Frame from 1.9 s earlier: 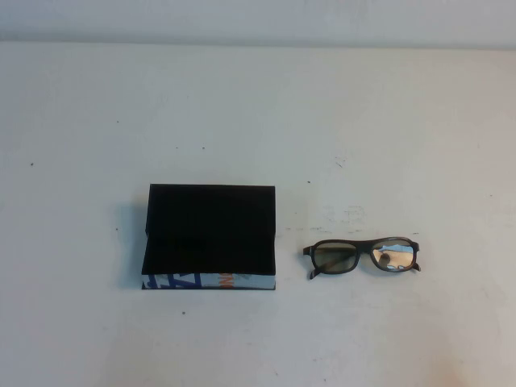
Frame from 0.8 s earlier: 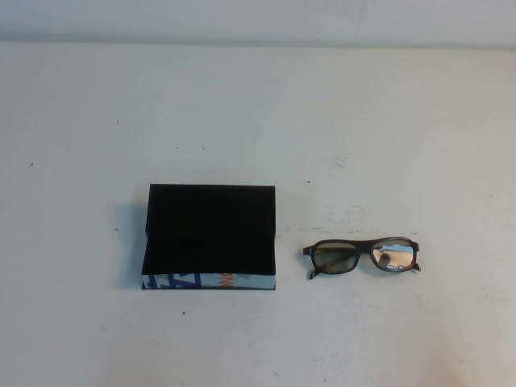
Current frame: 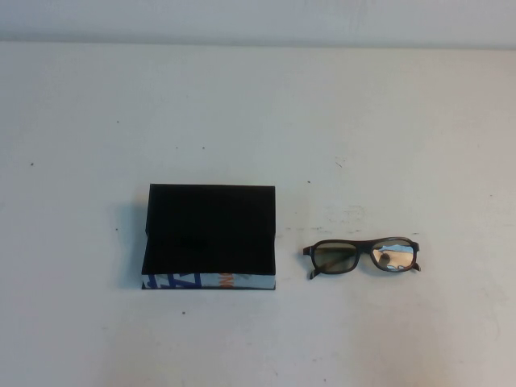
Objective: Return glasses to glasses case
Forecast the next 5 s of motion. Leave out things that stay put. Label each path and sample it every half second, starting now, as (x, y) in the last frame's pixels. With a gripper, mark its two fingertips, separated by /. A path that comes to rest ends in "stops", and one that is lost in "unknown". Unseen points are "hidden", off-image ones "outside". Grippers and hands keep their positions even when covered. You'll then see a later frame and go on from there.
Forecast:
black-framed glasses: (362, 256) (362, 256) (362, 256) (362, 256) (362, 256) (353, 254) (308, 249) (263, 244) (230, 245) (217, 256) (212, 262)
robot's right gripper: outside (463, 313)/(463, 313) (388, 295)/(388, 295) (374, 264)/(372, 242) (368, 255)/(364, 230) (364, 266)/(359, 242) (365, 263)/(363, 255) (323, 251)/(323, 245) (205, 256)/(204, 250) (207, 262)/(207, 256) (210, 267)/(210, 261)

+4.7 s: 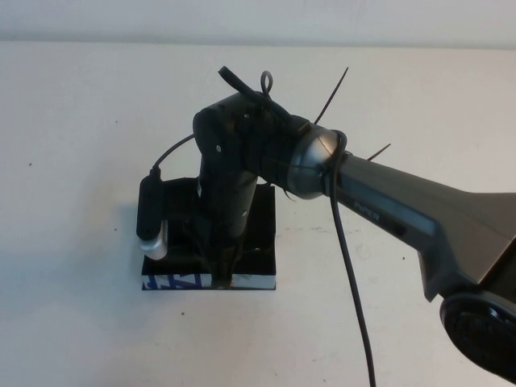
robot's left gripper: outside outside outside outside outside outside (64, 288)/(64, 288) (171, 312)/(171, 312) (201, 301)/(201, 301) stops
robot's right gripper: (210, 266)/(210, 261) (210, 272)/(209, 257) (212, 245)/(213, 221) (275, 229)/(277, 227) (278, 213)/(278, 213) (268, 211)/(268, 211) (289, 176)/(289, 176) (300, 169)/(300, 169) (268, 147)/(268, 147) (245, 157)/(245, 157) (234, 175)/(234, 175)

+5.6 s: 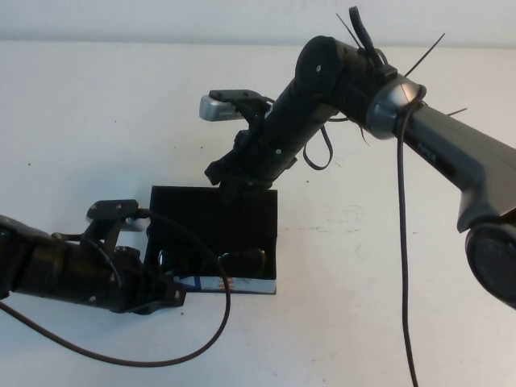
black glasses case with patterned side: (211, 240) (211, 240) (211, 240) (210, 244) (207, 251) (203, 258) (199, 265) stops
robot's left gripper: (200, 297)/(200, 297) (200, 296)/(200, 296) (200, 296)/(200, 296) (200, 296)/(200, 296) (200, 295)/(200, 295) (187, 303)/(187, 303) (121, 266)/(121, 266) (23, 226)/(23, 226) outside outside outside
robot's right gripper: (221, 203)/(221, 203) (223, 162)/(223, 162) (225, 184)/(225, 184) (226, 189)/(226, 189) (214, 186)/(214, 186) (191, 232)/(191, 232) (196, 261)/(196, 261) (206, 230)/(206, 230) (294, 247)/(294, 247) (394, 303)/(394, 303) (425, 370)/(425, 370)

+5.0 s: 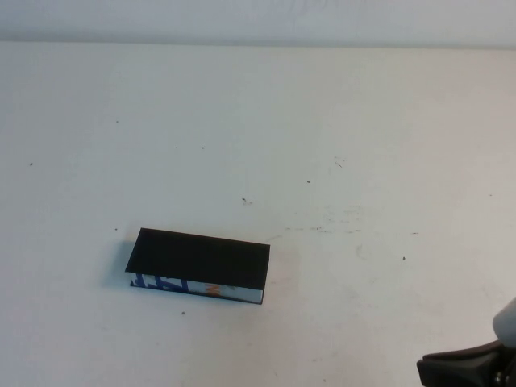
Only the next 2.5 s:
robot's right gripper: (425, 370)/(425, 370) (513, 290)/(513, 290) outside outside stops

